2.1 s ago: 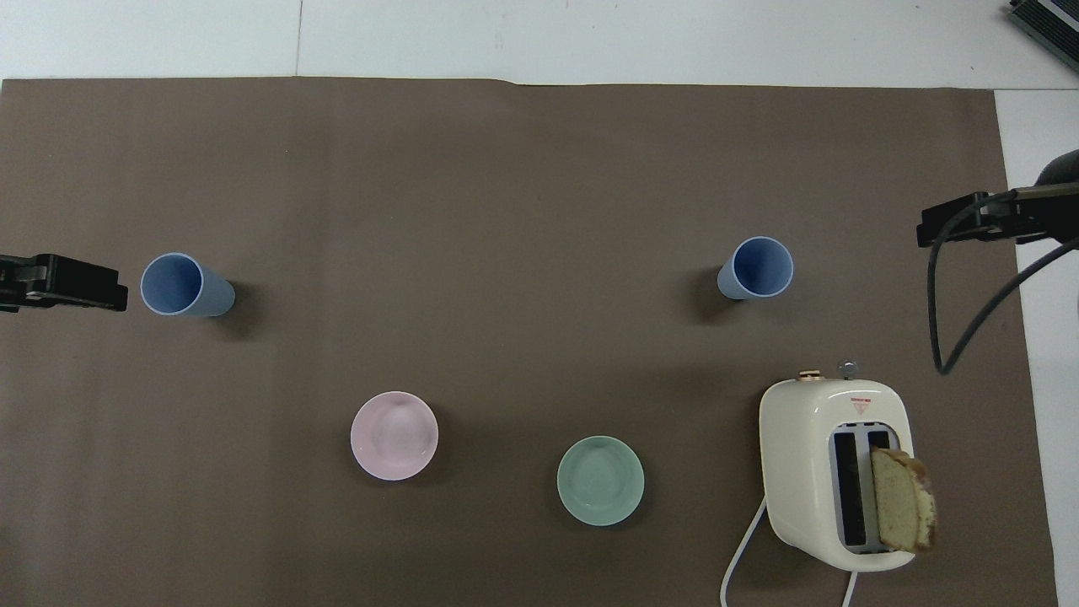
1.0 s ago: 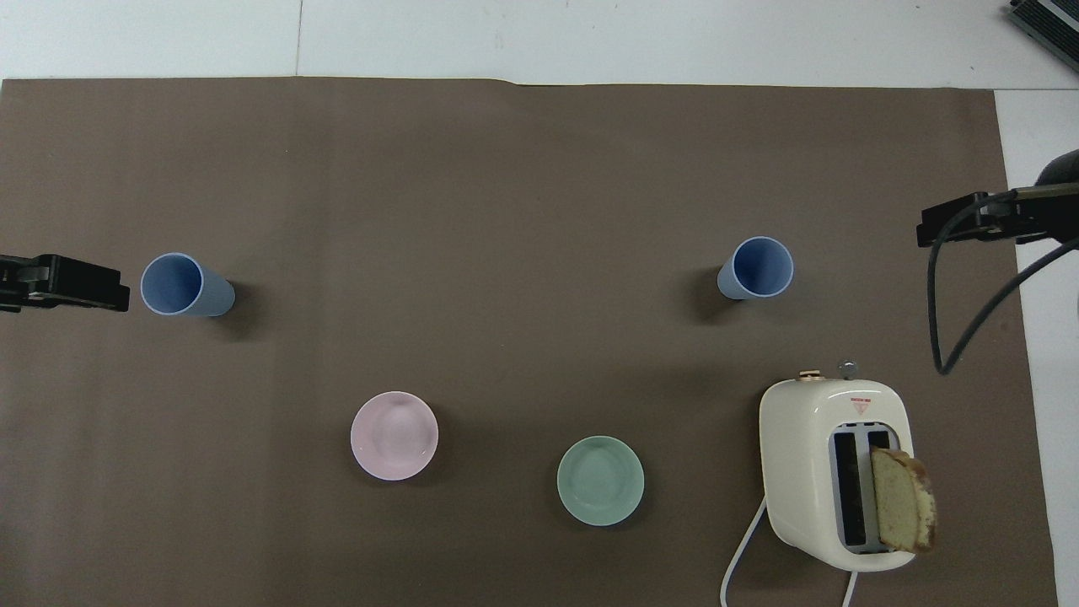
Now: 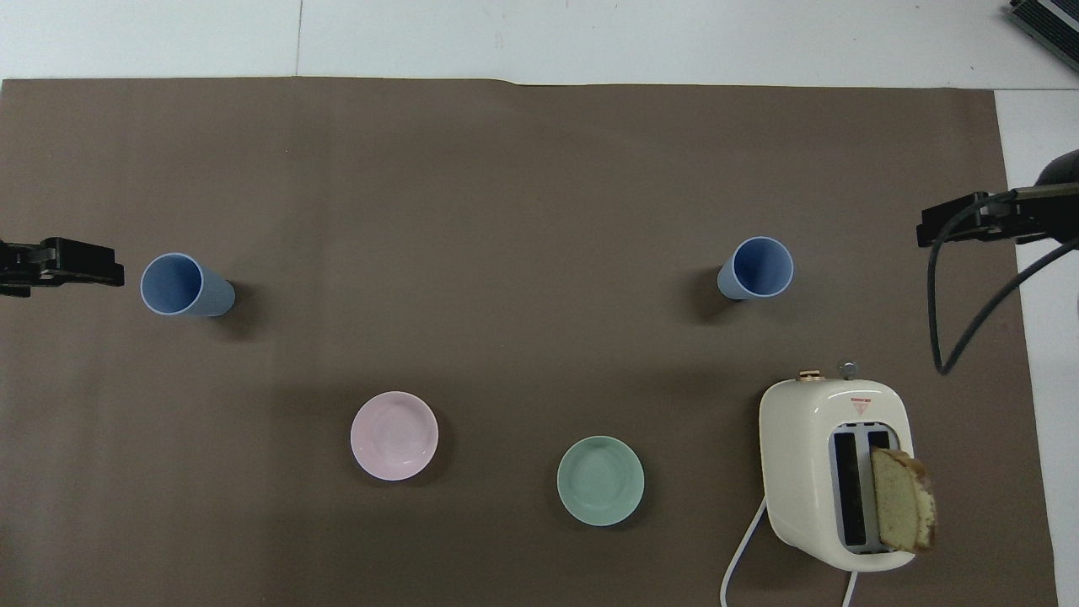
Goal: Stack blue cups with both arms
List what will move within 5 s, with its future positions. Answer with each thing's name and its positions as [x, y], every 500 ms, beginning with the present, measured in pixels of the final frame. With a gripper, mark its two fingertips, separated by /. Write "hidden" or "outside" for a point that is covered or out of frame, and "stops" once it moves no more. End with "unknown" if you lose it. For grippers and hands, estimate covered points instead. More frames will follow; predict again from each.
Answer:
blue cup: [185, 287] [185, 287] [185, 287] [184, 284] [186, 258] [266, 228] [457, 258] [503, 289] stops
robot's left gripper: [107, 275]/[14, 285] [109, 268]/[32, 286] [161, 282]/[96, 300] [162, 290]/[124, 301] [130, 267]/[127, 268] [208, 218]/[205, 220] [419, 263]/[416, 264] [477, 299]/[474, 300] [477, 302]/[474, 303] [476, 288]/[442, 299] [425, 251]/[357, 274]
robot's right gripper: [1017, 232]/[925, 236] [1017, 232]/[925, 236] [1017, 232]/[925, 236] [1017, 232]/[925, 236] [1017, 232]/[925, 236] [1017, 232]/[925, 236] [1017, 232]/[925, 236] [1015, 233]/[923, 236] [1016, 233]/[924, 237] [1011, 251]/[920, 255] [938, 252]/[859, 256]

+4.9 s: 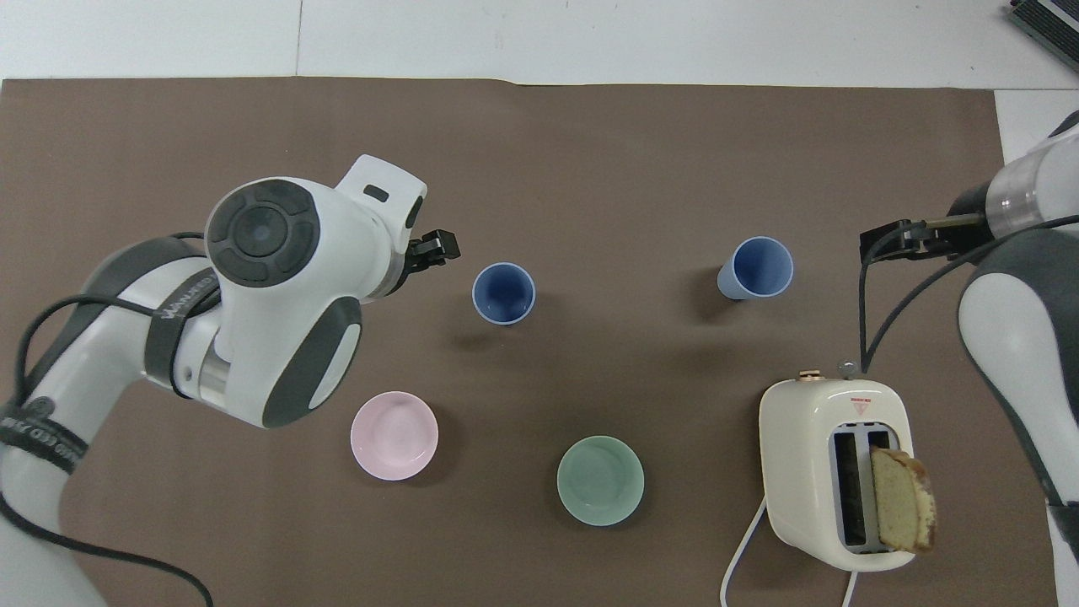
blue cup: [755, 268] [755, 268] [755, 268] [755, 268] [756, 268] [757, 265] [721, 246] [602, 254] [528, 260] [495, 270] [498, 273]
robot's left gripper: [439, 255]/[374, 278] [305, 249]/[228, 265] [193, 280]/[110, 277] [113, 287]/[13, 279] [112, 294]/[11, 286] [108, 288]/[6, 284] [103, 302]/[0, 297] [95, 312]/outside stops
robot's right gripper: [948, 250]/[868, 254] [887, 245]/[818, 249] [850, 261]/[787, 266] [833, 262]/[771, 268] [805, 269]/[772, 272] [783, 269]/[780, 269] [763, 248]/[760, 248] [634, 259]/[631, 259] [556, 264]/[552, 264] [529, 271]/[525, 271] [535, 277]/[532, 277]

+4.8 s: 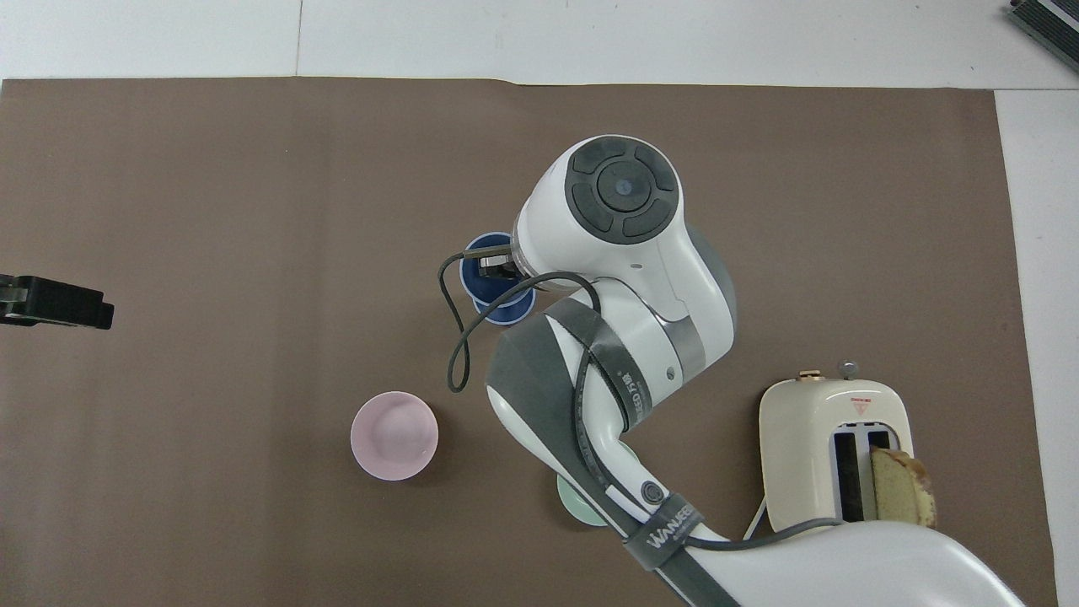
blue cup: [496, 270] [500, 278] [502, 284] stops
robot's right gripper: [530, 271]/[526, 272] [537, 280]/[534, 280] [540, 290]/[537, 290] [534, 284]/[531, 285] [549, 283]/[519, 285] [570, 279]/[503, 282] [680, 218]/[607, 217] [811, 206]/[731, 207] [917, 221]/[829, 224] [989, 235]/[897, 233] [1002, 234]/[910, 235]

